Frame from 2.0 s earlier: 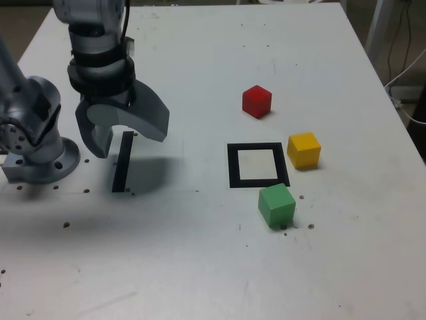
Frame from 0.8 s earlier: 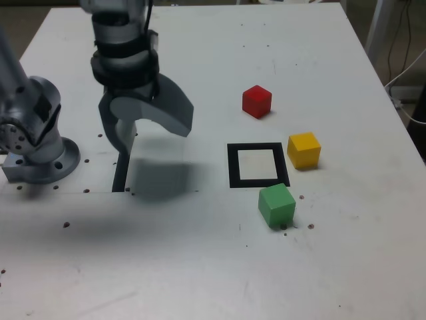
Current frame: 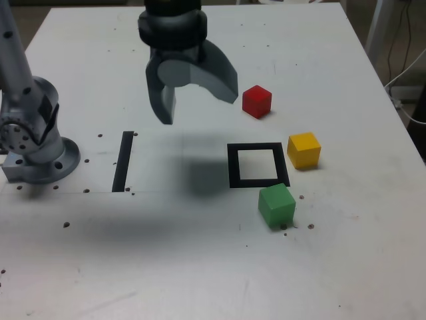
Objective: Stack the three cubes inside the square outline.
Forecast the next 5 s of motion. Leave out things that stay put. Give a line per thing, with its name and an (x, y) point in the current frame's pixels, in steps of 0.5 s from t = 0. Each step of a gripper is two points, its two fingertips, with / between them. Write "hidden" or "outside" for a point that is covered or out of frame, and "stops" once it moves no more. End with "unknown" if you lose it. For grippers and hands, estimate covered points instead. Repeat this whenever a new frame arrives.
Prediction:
red cube: (257, 102) (257, 102) (257, 102) (257, 102) (257, 102) (257, 102) (257, 102) (259, 102) (261, 102) (258, 103) (254, 121)
gripper: (234, 117)/(173, 115) (257, 104)/(195, 103) (267, 84)/(211, 86) (269, 87)/(222, 92) (265, 90)/(222, 96) (275, 91)/(236, 100) (271, 99)/(238, 107) (262, 102)/(243, 109) (255, 102)/(249, 105) (252, 89)/(247, 90) (251, 123)/(245, 123)

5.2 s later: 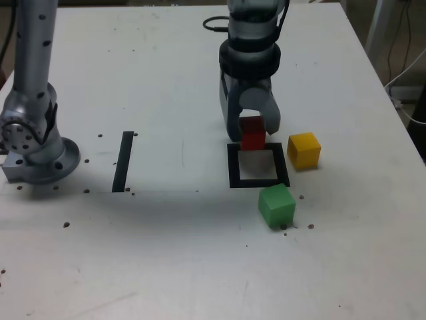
red cube: (252, 133) (253, 147) (255, 152) (253, 154) (255, 159) stops
gripper: (248, 132)/(242, 132) (251, 144)/(245, 145) (256, 151)/(242, 152) (265, 151)/(245, 153) (292, 148)/(241, 153) (305, 131)/(247, 139) (329, 104)/(267, 112) (338, 125)/(281, 129) (342, 138)/(288, 142) (338, 151)/(293, 154) (312, 154)/(292, 154)

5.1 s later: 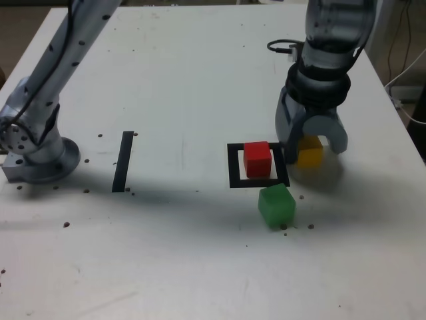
yellow cube: (308, 151) (314, 154) (292, 117) (270, 129) (253, 138) (257, 136) (256, 139) (255, 141) (254, 142) (254, 142) hidden
gripper: (311, 155)/(294, 155) (303, 156)/(302, 157) (278, 119)/(278, 119) (239, 133)/(239, 133) (242, 138)/(242, 138) (260, 141)/(246, 142) (296, 142)/(243, 143) (295, 143)/(236, 141) (289, 141)/(228, 138) (286, 146)/(222, 155) (307, 182)/(244, 191)

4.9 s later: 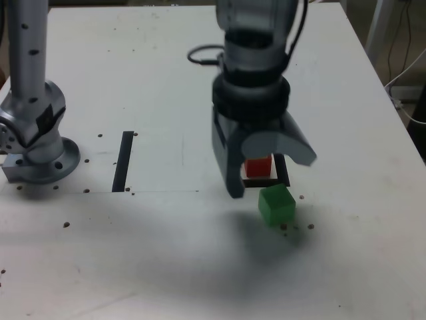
green cube: (277, 206) (277, 206) (277, 206) (277, 206) (264, 180) (255, 128) (257, 108) (257, 114) (256, 118) (255, 121) (255, 122)
gripper: (299, 174)/(236, 183) (294, 188)/(242, 199) (292, 205)/(259, 213) (279, 200)/(258, 206) (262, 194)/(254, 196) (244, 108)/(235, 110) (257, 106)/(248, 108) (259, 111)/(246, 114) (267, 114)/(246, 118) (270, 114)/(243, 119) (290, 107)/(238, 118)

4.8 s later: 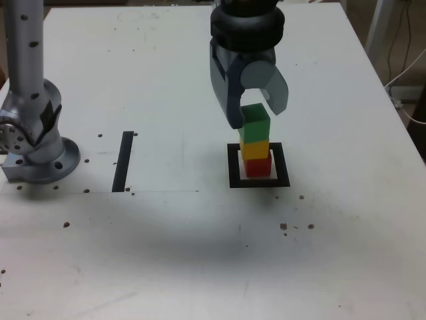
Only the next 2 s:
gripper: (276, 111)/(240, 119) (298, 96)/(239, 111) (275, 90)/(214, 102) (233, 115)/(167, 113) (182, 145)/(121, 134)

